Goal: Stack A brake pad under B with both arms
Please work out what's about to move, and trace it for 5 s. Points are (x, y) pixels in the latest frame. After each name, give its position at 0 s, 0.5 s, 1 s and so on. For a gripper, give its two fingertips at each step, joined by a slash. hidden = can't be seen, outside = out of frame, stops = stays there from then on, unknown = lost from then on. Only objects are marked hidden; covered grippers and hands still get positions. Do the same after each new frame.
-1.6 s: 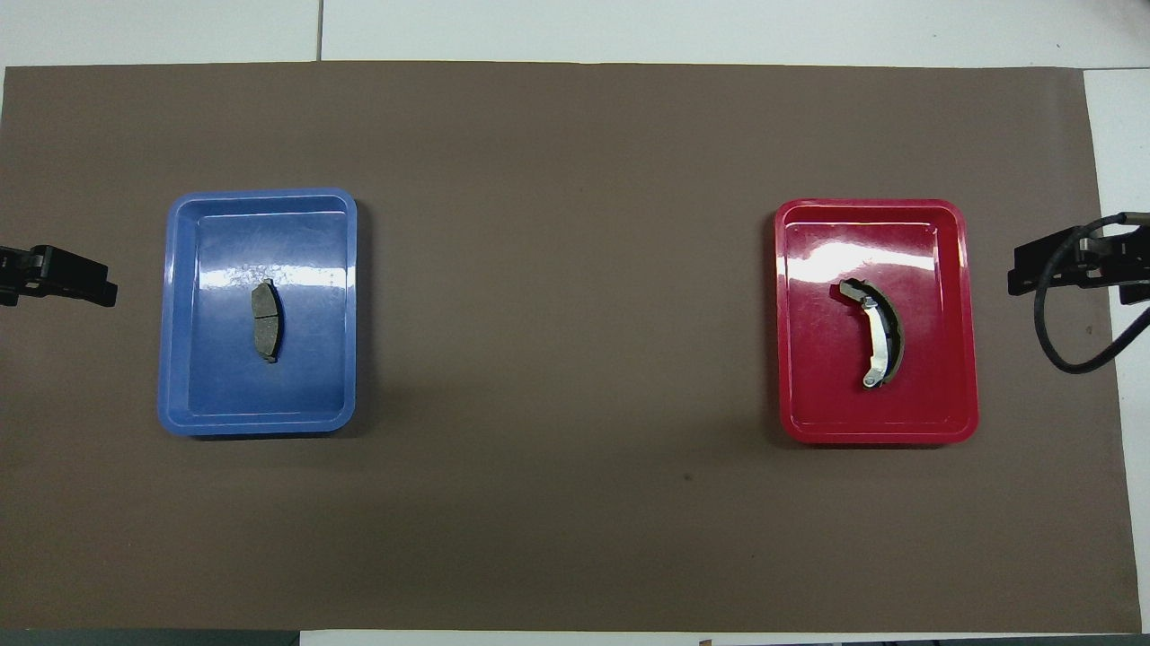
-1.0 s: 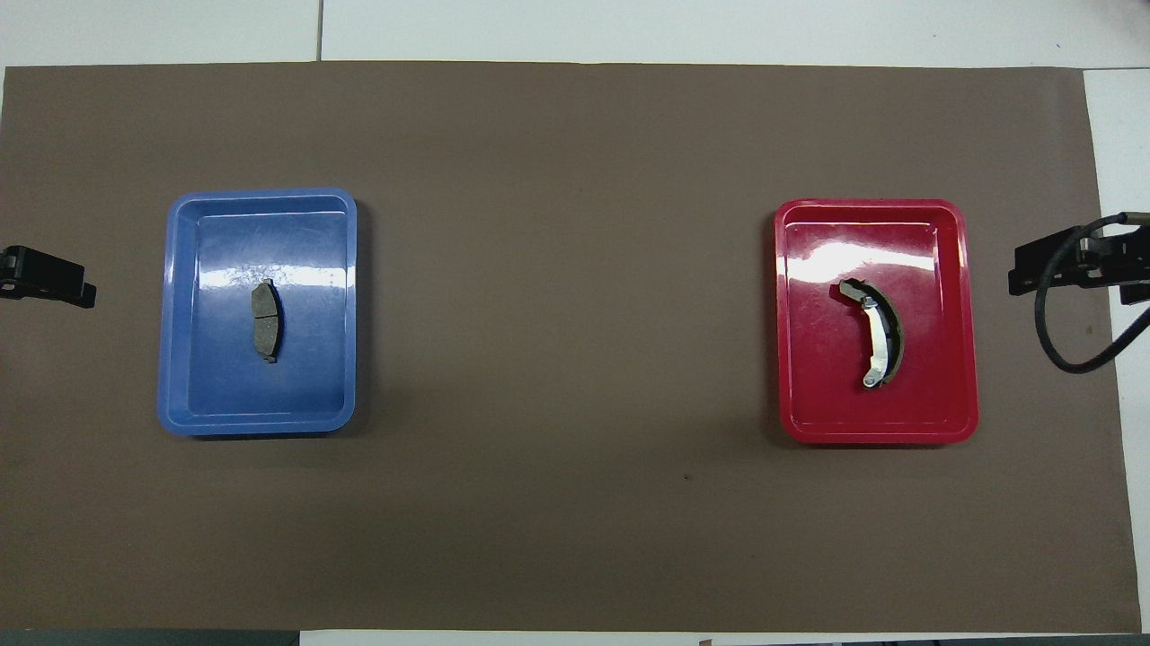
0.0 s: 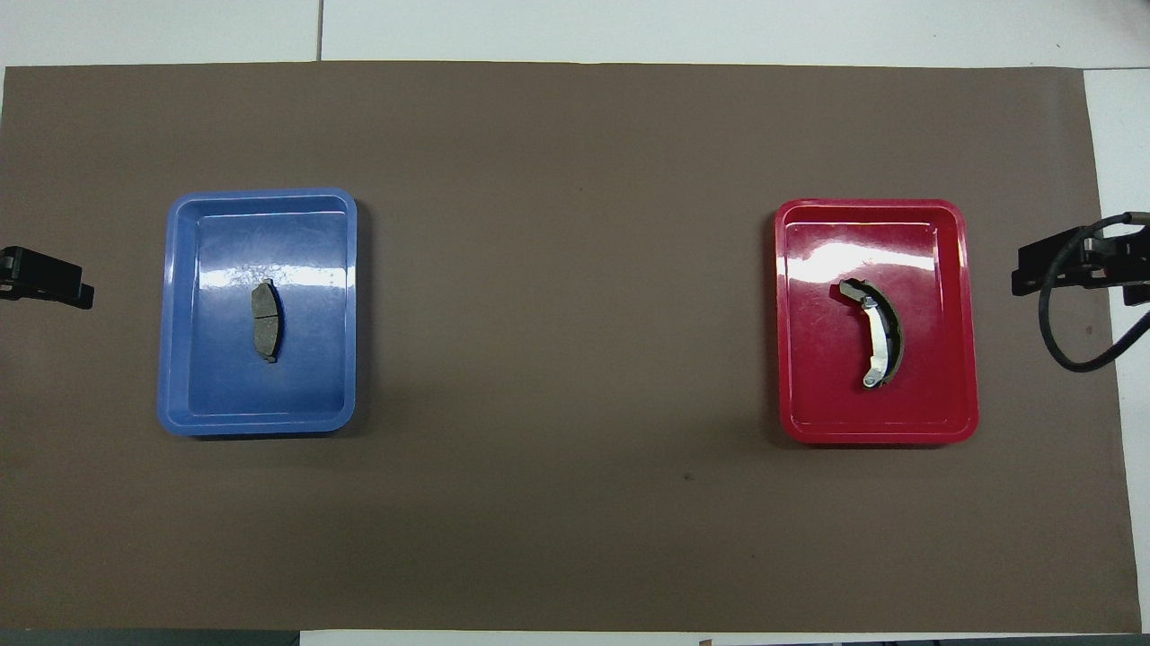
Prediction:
small dark grey brake pad: (266, 321) (266, 321) (266, 321) (266, 321) (266, 321) (266, 321) (262, 315) (332, 301) (468, 301) (528, 305) (530, 305)
curved silver and black brake shoe: (877, 330) (877, 330) (877, 330) (877, 330) (877, 330) (877, 330) (877, 330) (877, 329) (877, 327) (907, 307) (906, 298)
robot's left gripper: (74, 295)/outside (83, 280)/outside (149, 267)/(68, 269) (241, 279)/(172, 276) (273, 304)/(210, 303) (282, 305)/(245, 309) (274, 302)/(247, 305) (326, 273)/(297, 274) (477, 285)/(450, 288) (541, 289)/(515, 292) (553, 276)/(493, 284)
robot's right gripper: (1130, 291)/(1024, 282) (1130, 292)/(1024, 283) (1128, 295)/(1023, 286) (1019, 309)/(934, 304) (929, 318)/(863, 325) (923, 325)/(861, 332) (914, 328)/(861, 334) (909, 334)/(858, 340) (897, 330)/(869, 333) (928, 315)/(897, 318) (932, 311)/(898, 313)

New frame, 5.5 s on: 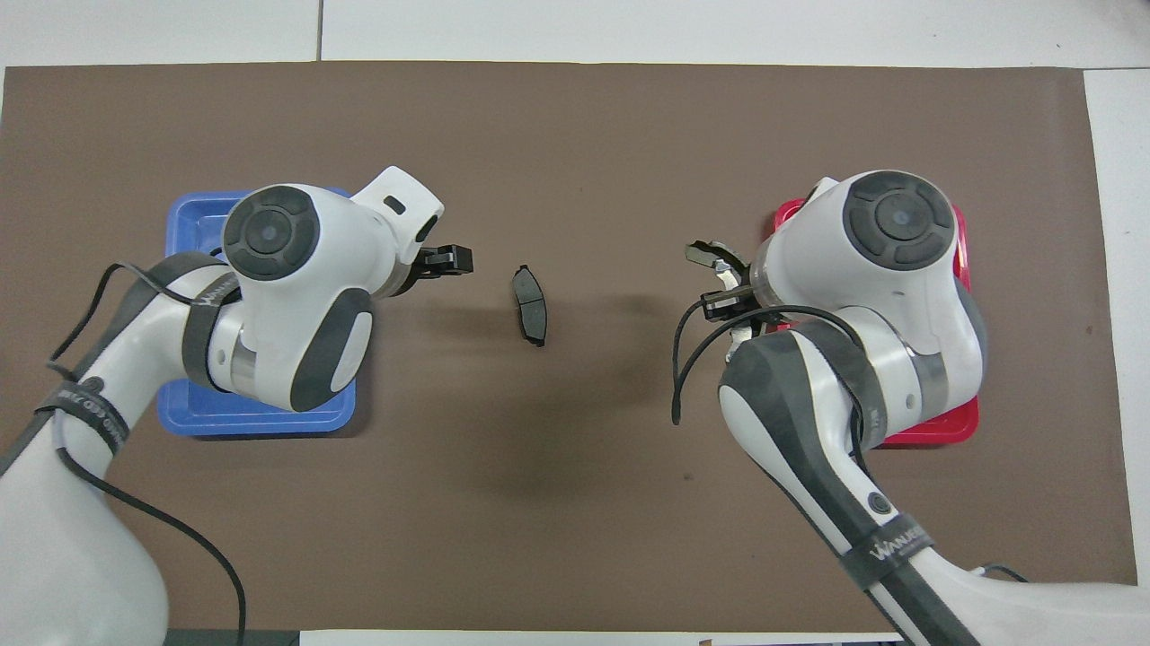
curved silver and black brake shoe: (733, 301) (629, 291) (557, 296) (533, 300) stops
robot's left gripper: (450, 259)/(385, 267) (260, 265)/(187, 270) (137, 283)/(51, 287) (106, 277)/(12, 278) (117, 284)/(24, 284) (116, 281)/(23, 281) stops
robot's right gripper: (759, 302)/(727, 309) (629, 289)/(598, 292) (579, 300)/(550, 304) (556, 304)/(527, 308) (551, 295)/(523, 298) (557, 290)/(529, 293) (559, 293)/(531, 296) (566, 294)/(520, 300) (591, 272)/(528, 277) (776, 195)/(699, 185) (971, 193)/(881, 180)

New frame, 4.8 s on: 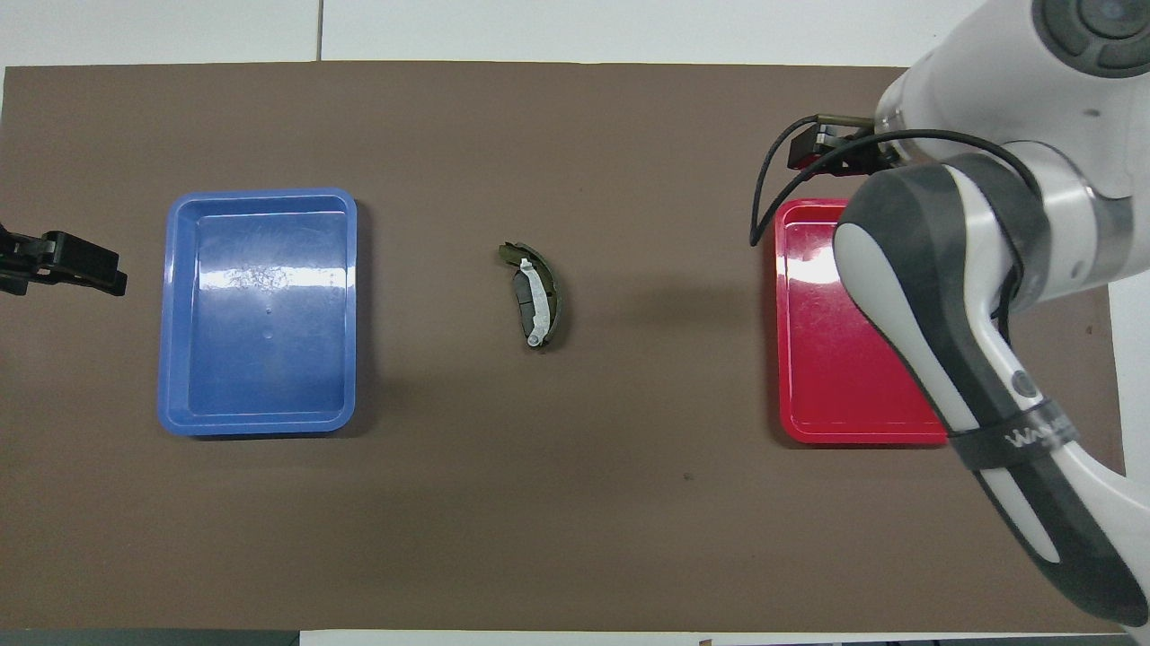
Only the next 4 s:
robot's right gripper: (892, 183)/(808, 170) (1097, 228)/(992, 217) outside/(1043, 285) outside/(1043, 282) (1139, 292)/(1032, 277) stops

